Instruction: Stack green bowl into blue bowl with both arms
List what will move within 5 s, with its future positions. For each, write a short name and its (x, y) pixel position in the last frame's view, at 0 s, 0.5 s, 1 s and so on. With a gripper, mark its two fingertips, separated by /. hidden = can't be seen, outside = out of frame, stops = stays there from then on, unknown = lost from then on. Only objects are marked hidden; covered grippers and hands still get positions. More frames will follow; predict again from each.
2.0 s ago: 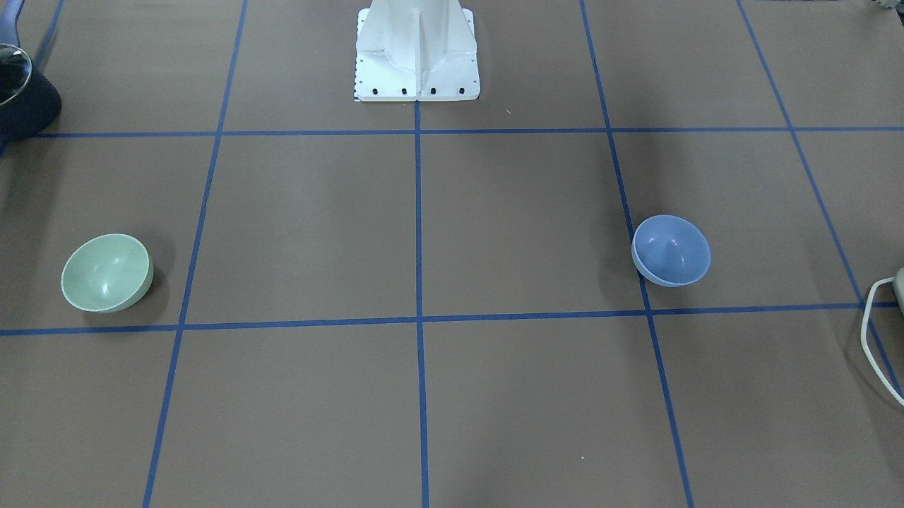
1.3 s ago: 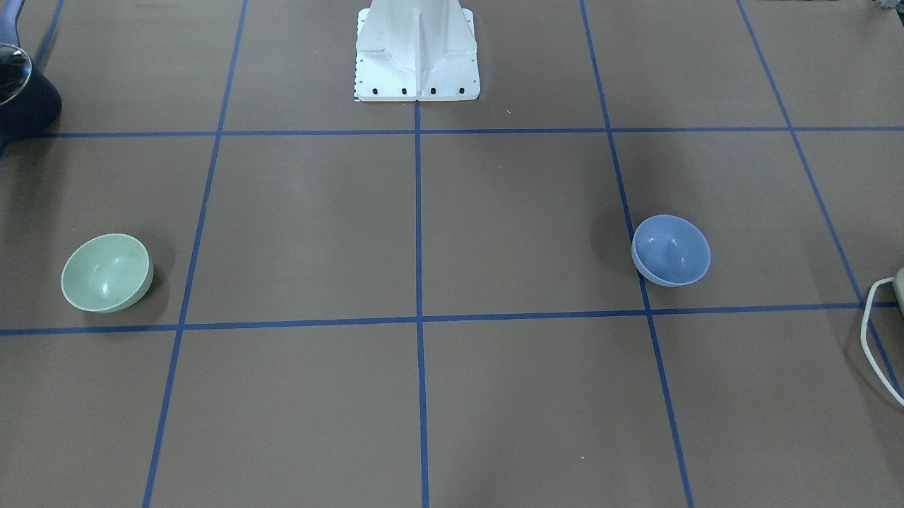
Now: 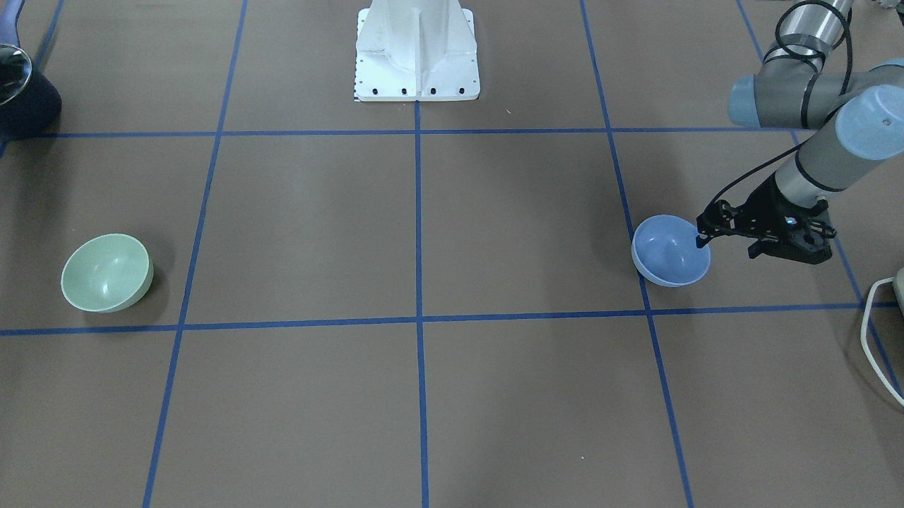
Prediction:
blue bowl: (671, 251) (667, 253) (662, 255) (597, 249) (505, 241) (443, 233) (428, 225) (418, 220) stops
robot's left gripper: (749, 256)/(701, 246) (727, 269)/(690, 261) (703, 269)/(701, 268) (657, 266)/(655, 265) (542, 252)/(540, 252) (470, 228)/(468, 228) (457, 221)/(455, 221) (458, 223)/(447, 222) (503, 233)/(453, 229) (666, 252)/(613, 243) (861, 233)/(806, 221)

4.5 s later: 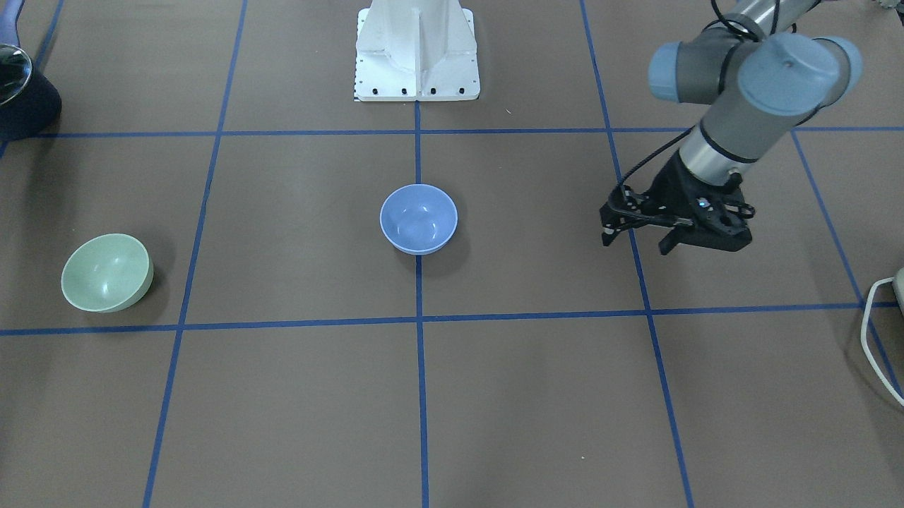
green bowl: (107, 274) (107, 274) (107, 274) (106, 274) (104, 274) (104, 273) (111, 267) (118, 261) (154, 253) (298, 234) (380, 222)
robot's left gripper: (654, 251)/(601, 243) (847, 236)/(792, 224) outside outside stops
robot's right gripper: outside outside (42, 250)/outside (76, 262)/(15, 276) (84, 273)/(29, 286) (65, 282)/(58, 284) (68, 282)/(66, 282) (70, 278)/(67, 279) (100, 264)/(98, 265) (263, 245)/(261, 245) (372, 203)/(370, 203)

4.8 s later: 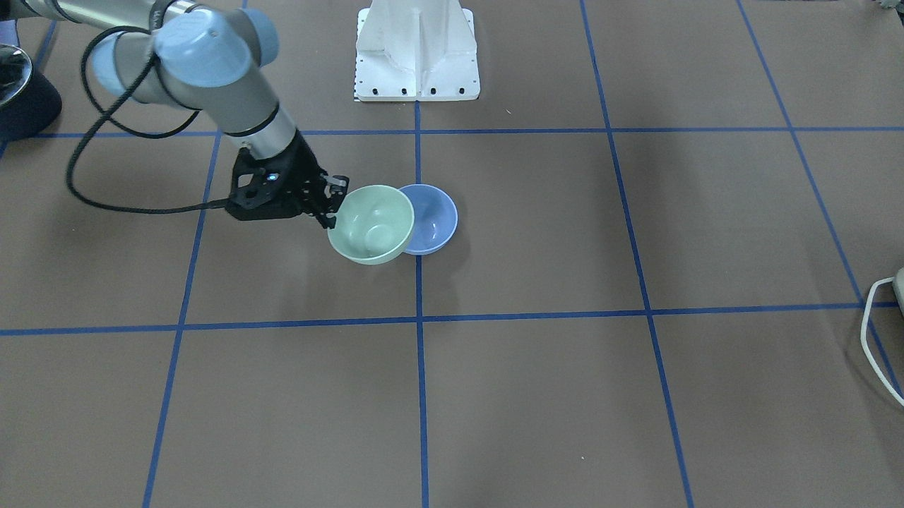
green bowl: (371, 224) (389, 220) (407, 216) (418, 213) stops
robot's right gripper: (331, 224)/(329, 224) (384, 197)/(382, 197) (380, 206)/(378, 206) (378, 210)/(376, 210) (379, 209)/(377, 209) (386, 213)/(382, 213) (389, 214)/(350, 213) (312, 241)/(253, 243) (100, 281)/(27, 289) outside outside

